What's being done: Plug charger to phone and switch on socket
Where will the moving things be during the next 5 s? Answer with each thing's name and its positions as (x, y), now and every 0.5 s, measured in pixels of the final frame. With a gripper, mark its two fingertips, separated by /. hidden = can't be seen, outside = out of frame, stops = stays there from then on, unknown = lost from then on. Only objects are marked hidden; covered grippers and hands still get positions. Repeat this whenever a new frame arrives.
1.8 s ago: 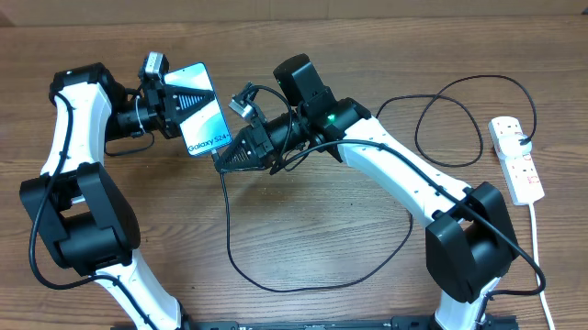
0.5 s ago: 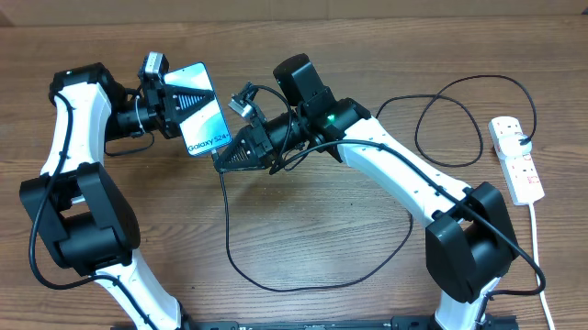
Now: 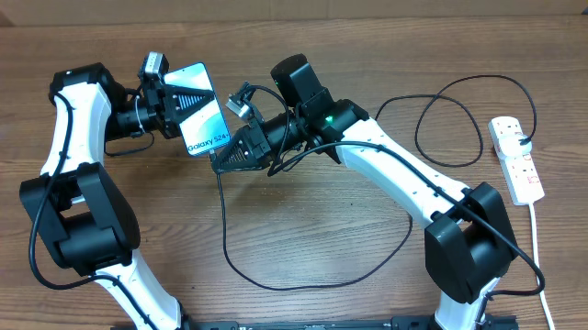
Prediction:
Galaxy S24+ phone: (198, 109) (198, 109) (199, 109) (201, 110) (203, 110) (203, 109) (202, 108) (202, 110) (214, 115) (225, 119) (254, 126)
robot's left gripper: (213, 96)/(213, 96) (213, 96)/(213, 96) (213, 96)/(213, 96) (213, 95)/(213, 95) (224, 98)/(224, 98) (223, 98)/(223, 98) (220, 96)/(220, 95) (220, 99)/(220, 99) (228, 104)/(228, 104) (237, 101)/(237, 100) (230, 121)/(241, 107)
robot's right gripper: (217, 167)/(217, 167) (216, 166)/(216, 166) (218, 163)/(218, 163) (216, 159)/(216, 159) (212, 137)/(229, 146) (221, 165)/(229, 167) (218, 162)/(218, 162) (211, 132)/(220, 135) (223, 118)/(235, 123) (229, 129)/(229, 129) (261, 141)/(261, 141)

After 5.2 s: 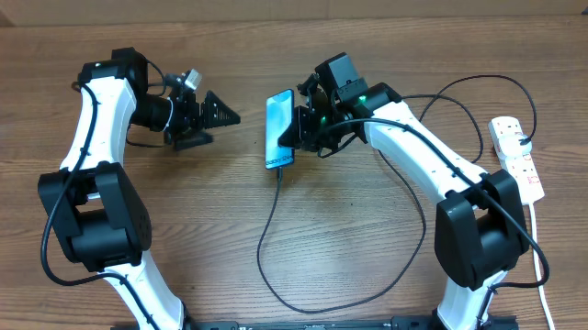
Galaxy S24+ phone: (279, 129) (278, 142) (272, 151) (269, 156) stops
robot's left gripper: (212, 139)/(236, 120) (202, 154)/(238, 139) (209, 155)/(248, 144) (209, 153)/(247, 142) (202, 153)/(241, 143) (192, 153)/(233, 143) (192, 147)/(232, 138) stops
robot's right gripper: (283, 144)/(283, 144) (276, 165)/(276, 165) (266, 166)/(279, 169) (265, 160)/(288, 165) (306, 149)/(344, 153) (314, 149)/(353, 149) (314, 149)/(353, 149) (330, 155)/(342, 155) (418, 117)/(418, 117) (500, 129)/(539, 159) (554, 160)/(581, 199)

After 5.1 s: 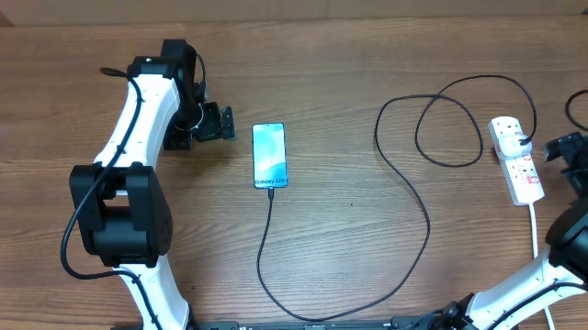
robot's right gripper: (550, 163)/(577, 202) (535, 162)/(561, 198) (529, 158)/(552, 194) (522, 161)/(546, 197) (530, 159)/(556, 195) (528, 158)/(553, 194) (526, 159)/(554, 193) (516, 166)/(545, 200) (519, 150)/(553, 186) (514, 143)/(548, 177) (514, 143)/(548, 177)

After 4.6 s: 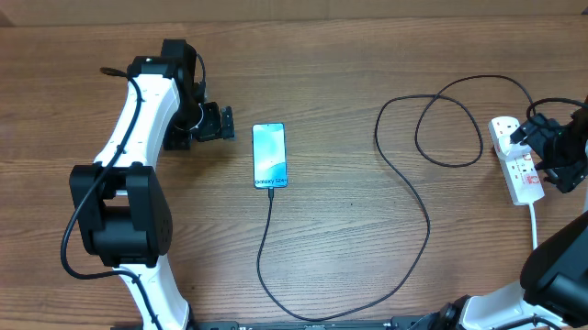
robot's right gripper: (514, 143)/(548, 177) (514, 143)/(548, 177) (514, 143)/(548, 177) (516, 117)/(556, 151) (441, 105)/(488, 124) (399, 163)/(438, 167) (397, 198)/(435, 200) (399, 198)/(438, 196) (405, 191)/(448, 181) stops

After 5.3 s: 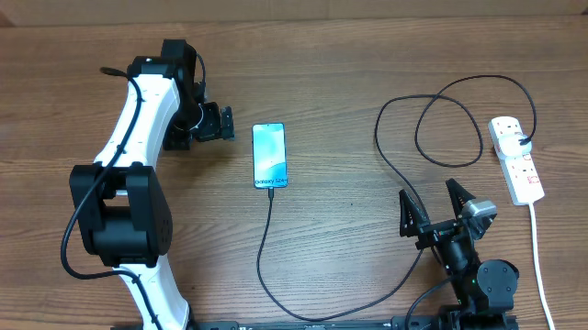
robot's left gripper: (191, 147)/(232, 138) (183, 146)/(225, 138) (155, 131)/(204, 123) (172, 126)/(217, 119) (187, 160)/(228, 157) (189, 190)/(230, 187) (188, 207)/(229, 205) (176, 196)/(221, 199) (170, 191)/(218, 196) stops

